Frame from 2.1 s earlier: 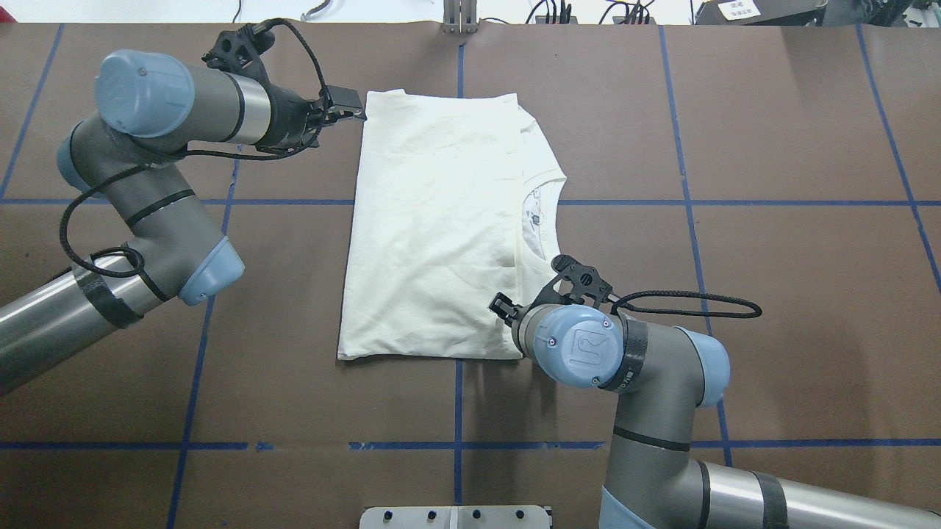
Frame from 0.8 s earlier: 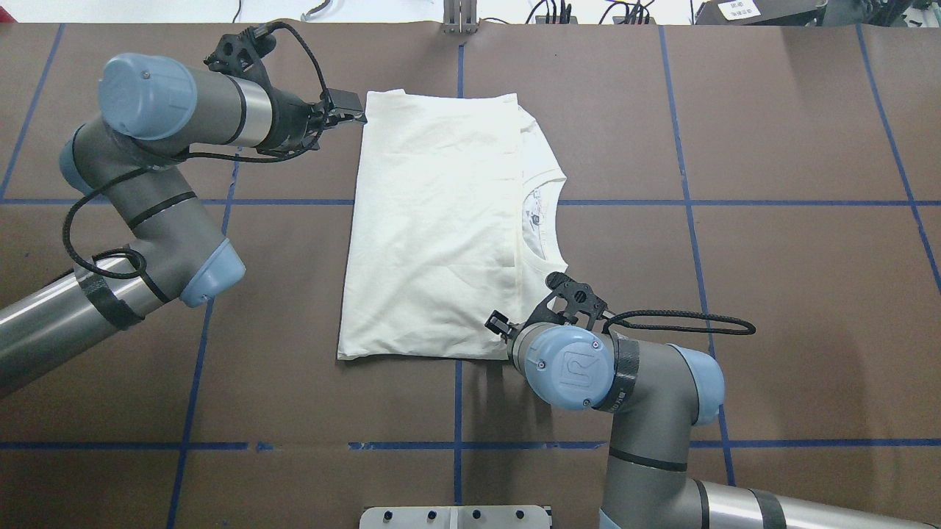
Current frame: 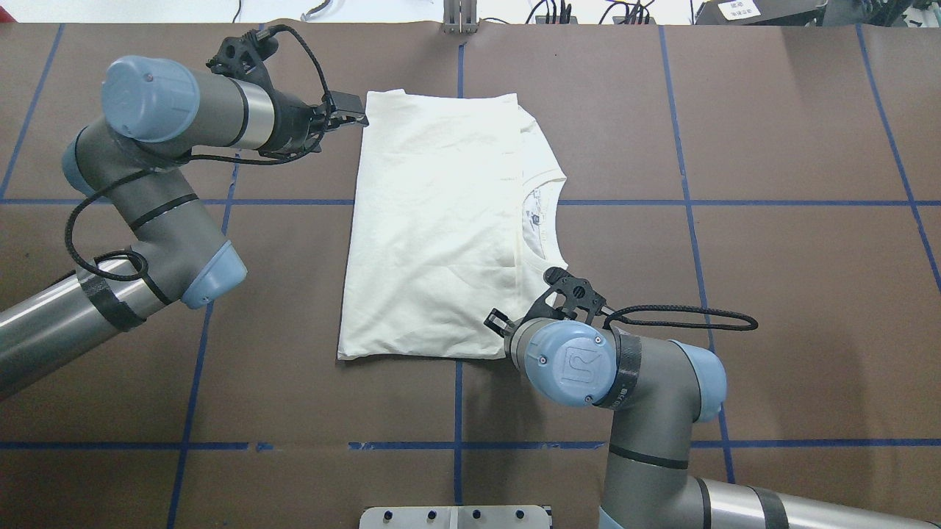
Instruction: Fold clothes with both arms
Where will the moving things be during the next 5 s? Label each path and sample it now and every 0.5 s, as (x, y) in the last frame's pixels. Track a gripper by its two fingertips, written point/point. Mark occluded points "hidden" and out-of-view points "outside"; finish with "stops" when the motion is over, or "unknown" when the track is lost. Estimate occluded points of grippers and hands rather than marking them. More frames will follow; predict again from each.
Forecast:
cream white T-shirt: (448, 228) (449, 229) (454, 237) (455, 237) (456, 237) (456, 237) (456, 237) (461, 254) (466, 264) (470, 244) (474, 225)
robot's left gripper: (323, 147)/(366, 123) (350, 228)/(390, 197) (344, 342)/(389, 312) (348, 380)/(391, 353) (353, 377)/(383, 359) (355, 374)/(379, 359) (361, 368)/(363, 367) (368, 369)/(370, 368) (382, 385)/(384, 384) (374, 280)/(376, 279) (381, 203)/(383, 202)
robot's right gripper: (513, 335)/(514, 336) (527, 337)/(528, 338) (531, 339)/(532, 339) (530, 340)/(531, 341) (530, 340)/(531, 341) (531, 339)/(532, 339) (532, 338)/(533, 338) (531, 344)/(532, 345) (540, 373)/(541, 374) (539, 265)/(540, 266) (538, 193)/(539, 194)

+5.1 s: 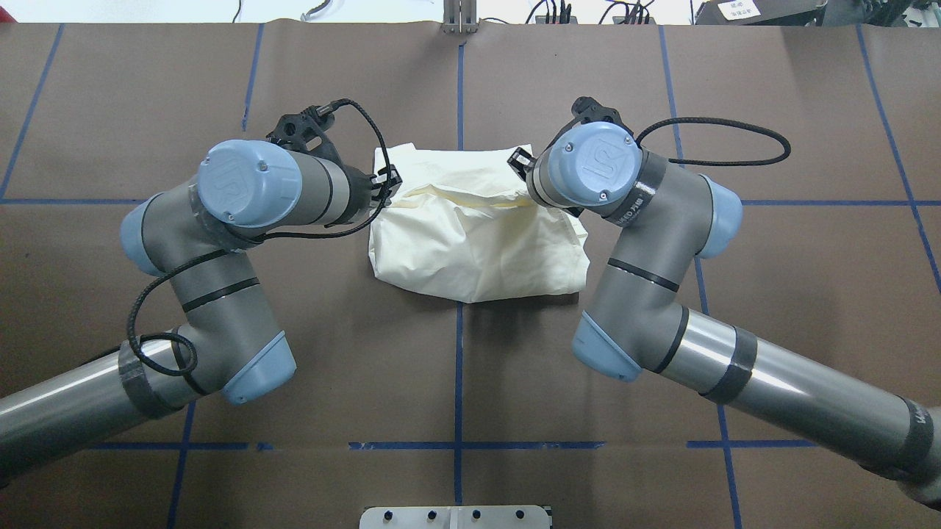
robot's left gripper: (383, 200)/(385, 199) (387, 184)/(388, 183) (375, 166)/(377, 165) (382, 163)/(383, 162) (367, 155)/(379, 148) (390, 186)/(403, 178) (398, 211)/(398, 211) (354, 218)/(354, 218) (357, 218)/(357, 218) (376, 217)/(376, 217) (390, 243)/(390, 243)
robot's right gripper: (536, 189)/(537, 190) (525, 175)/(526, 175) (524, 164)/(525, 164) stops

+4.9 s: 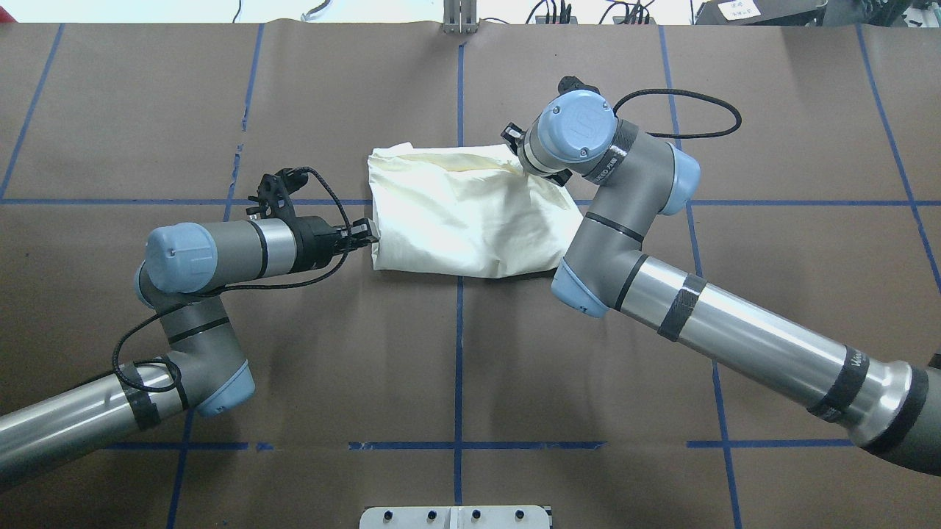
robot's left gripper: (387, 235)/(388, 235) (384, 295)/(384, 295) (393, 293)/(393, 293) (417, 243)/(417, 243) (405, 248)/(405, 248) (391, 256)/(391, 256) (384, 261)/(384, 261) (339, 258)/(339, 258) (247, 215)/(247, 215) (46, 183)/(47, 183) outside
robot's right gripper: (525, 163)/(526, 164) (526, 163)/(527, 163) (528, 163)/(529, 163) (529, 162)/(530, 163) (531, 162)/(532, 162) (533, 163)/(534, 164) (527, 147)/(548, 163) (520, 136)/(562, 169) (535, 168)/(579, 200) (675, 195)/(729, 210) (865, 181)/(927, 184)

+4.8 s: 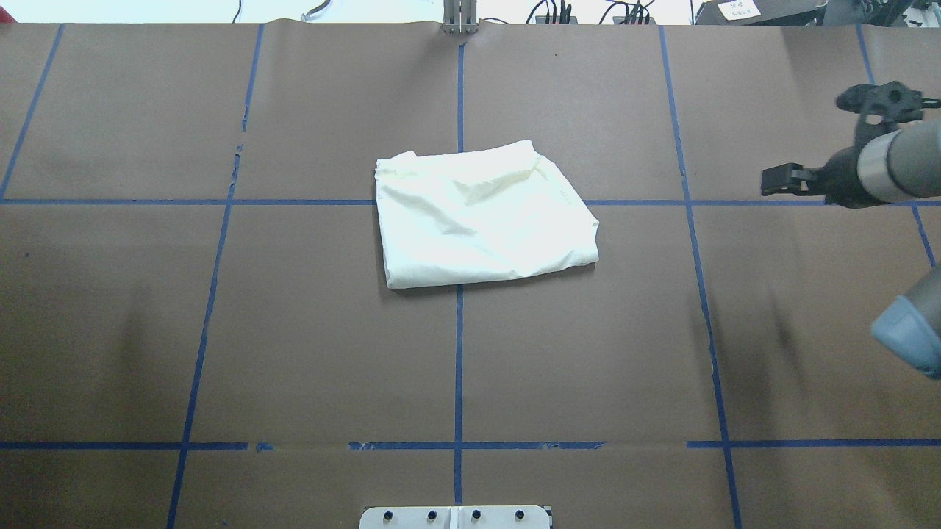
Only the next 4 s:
robot's right gripper: (774, 189)/(832, 196) outside outside outside stops

